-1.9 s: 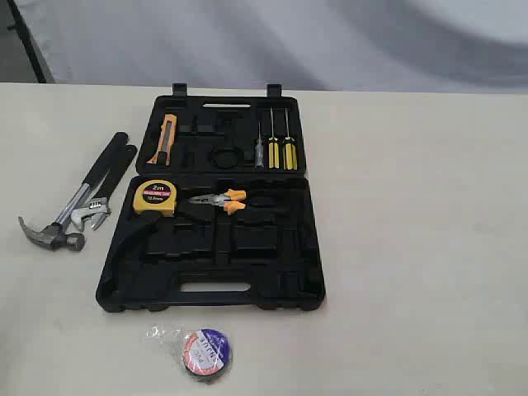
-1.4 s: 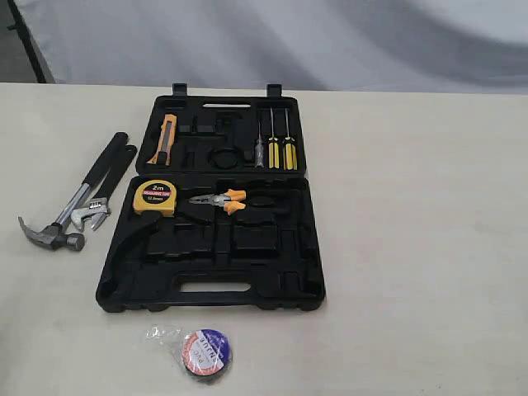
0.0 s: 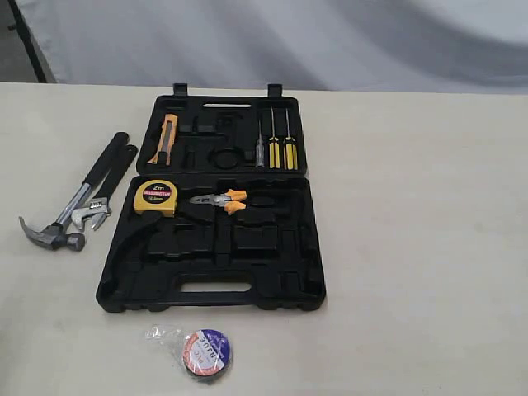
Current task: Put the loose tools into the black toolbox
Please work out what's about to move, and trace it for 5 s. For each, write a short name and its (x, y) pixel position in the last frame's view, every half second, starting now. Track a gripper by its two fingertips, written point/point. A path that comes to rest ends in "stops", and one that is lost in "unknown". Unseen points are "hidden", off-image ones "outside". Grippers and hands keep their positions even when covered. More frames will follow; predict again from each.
wrapped roll of electrical tape: (204, 353) (204, 353) (204, 353) (206, 334) (217, 240) (229, 151) (225, 140) (223, 147) (222, 149) (223, 151) (228, 153)
robot's right gripper: outside (490, 253)/(490, 253) (254, 345)/(254, 345) (158, 369)/(220, 329) (165, 341)/(213, 310) (206, 160)/(246, 150) (205, 134)/(239, 129) (206, 151)/(239, 146) (206, 147)/(238, 142) (207, 156)/(242, 151) (196, 124)/(241, 120)

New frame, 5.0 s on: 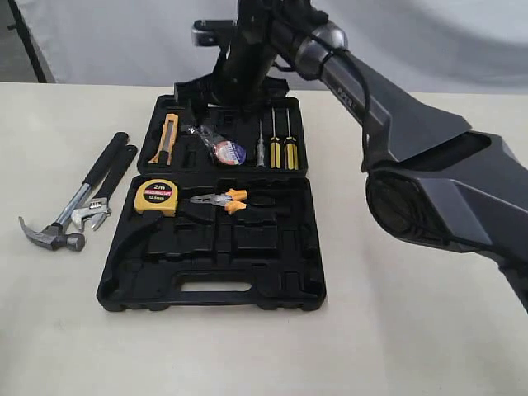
claw hammer: (80, 196) (80, 196) (80, 196) (80, 196) (80, 196) (74, 209) (72, 222) (76, 227) (81, 232) (81, 233) (81, 237)
adjustable wrench: (106, 190) (106, 190) (106, 190) (106, 190) (106, 190) (107, 191) (108, 191) (114, 192) (120, 193) stops
black toolbox: (217, 207) (217, 207) (217, 207) (217, 207) (217, 207) (217, 207) (217, 207) (218, 207) (219, 207) (219, 207) (230, 209)
robot's right gripper: (196, 124)/(241, 120) (211, 152)/(224, 151) (184, 105)/(217, 106) (64, 180)/(99, 169) (54, 262)/(84, 234) (22, 264)/(41, 249) (25, 292)/(45, 277) (43, 309)/(70, 288) (29, 249)/(49, 205) (82, 279)/(58, 244) (62, 287)/(46, 262)

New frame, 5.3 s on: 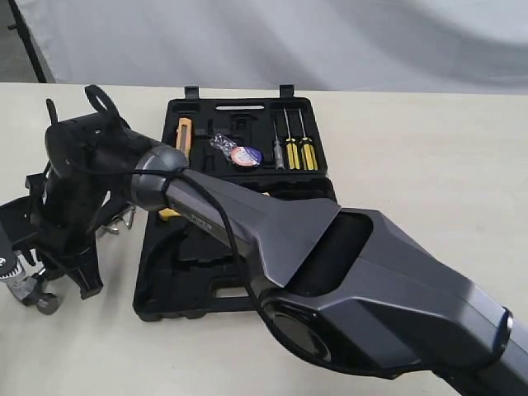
claw hammer: (82, 244) (87, 188) (151, 151) (233, 180) (255, 251) (253, 259) (254, 260) (254, 264) stops
black toolbox: (246, 211) (257, 212) stops
robot's right gripper: (56, 278)/(47, 259) (15, 210)/(9, 198) (101, 136)/(102, 122) (196, 187)/(199, 174) (203, 259)/(203, 247) (199, 270)/(199, 258) (207, 282)/(205, 247) (191, 223)/(191, 223) (195, 224)/(195, 224) (299, 241)/(299, 241) (374, 242)/(374, 242)

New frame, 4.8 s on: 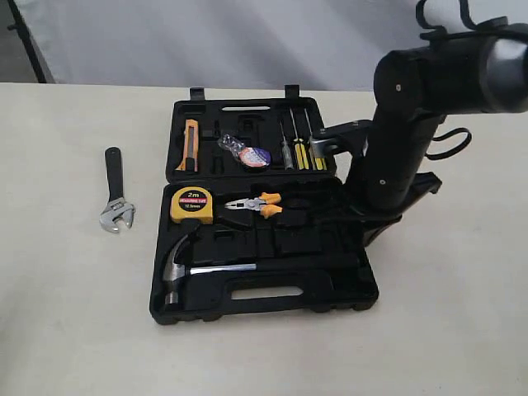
claw hammer: (254, 267) (251, 267) (233, 266) stops
adjustable wrench: (116, 193) (116, 193) (116, 193) (116, 193) (116, 193) (116, 194) (110, 204) (84, 234) (82, 243) stops
black toolbox: (257, 212) (255, 212) (243, 212) stops
robot's right gripper: (358, 240)/(358, 240) (374, 253)/(374, 253) (355, 261)/(355, 261) (294, 163)/(294, 163) (119, 173)/(119, 173) (93, 193)/(128, 182) (107, 212)/(123, 206) (79, 245)/(97, 237) (81, 240)/(88, 236) (52, 212)/(71, 203) (61, 266)/(100, 244)

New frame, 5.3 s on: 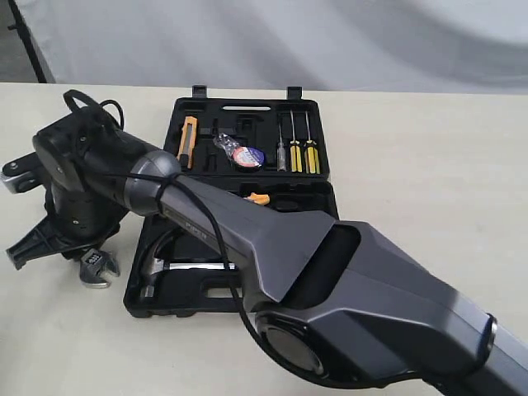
adjustable wrench: (83, 246) (77, 223) (108, 197) (223, 189) (233, 236) (216, 248) (202, 248) (202, 249) (205, 244) (212, 214) (216, 203)
robot's right gripper: (73, 262)/(93, 250) (63, 237)/(83, 225) (64, 200)/(84, 187) (222, 185)/(244, 181) (228, 235)/(247, 247) (169, 205)/(207, 236) (229, 202)/(230, 201) (208, 261)/(201, 228) (208, 247)/(205, 231) (251, 198)/(252, 198) (212, 208)/(227, 184)

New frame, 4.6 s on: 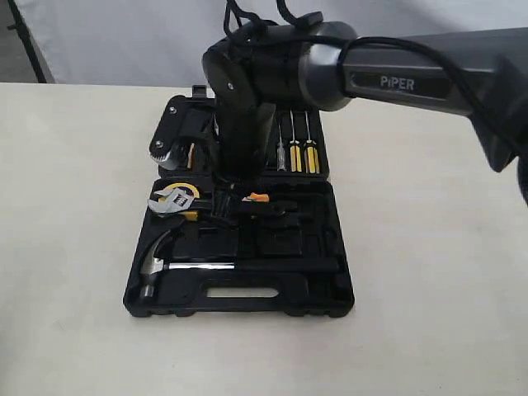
adjustable wrench: (214, 206) (217, 201) (218, 199) (220, 195) (227, 182) (231, 203) (235, 236) (237, 247) (238, 245) (241, 240) (240, 239)
robot's right gripper: (237, 194)/(239, 186) (215, 207)/(230, 184) (214, 202)/(223, 191) (218, 198)/(233, 185) (218, 194)/(229, 183) (240, 229)/(244, 223) (226, 232)/(242, 212) (236, 245)/(252, 225) (242, 256)/(255, 227) (240, 236)/(244, 226) (240, 199)/(241, 198)

